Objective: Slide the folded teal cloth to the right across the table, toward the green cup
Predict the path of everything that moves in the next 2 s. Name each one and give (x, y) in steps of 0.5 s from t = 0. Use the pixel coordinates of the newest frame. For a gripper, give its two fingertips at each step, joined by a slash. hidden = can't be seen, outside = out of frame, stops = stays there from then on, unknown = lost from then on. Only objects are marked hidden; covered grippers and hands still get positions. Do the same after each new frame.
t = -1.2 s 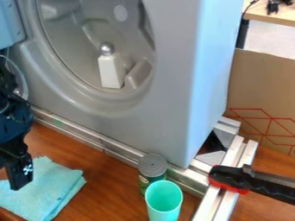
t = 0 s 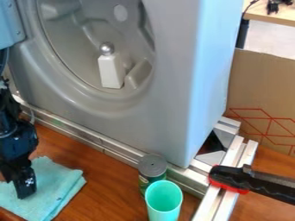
folded teal cloth: (39, 190) (61, 200) (87, 211) (91, 213) (91, 213)
black robot gripper: (27, 196)/(12, 182) (52, 210)/(34, 195) (77, 219)/(58, 208) (82, 219)/(62, 209) (69, 202)/(48, 183)

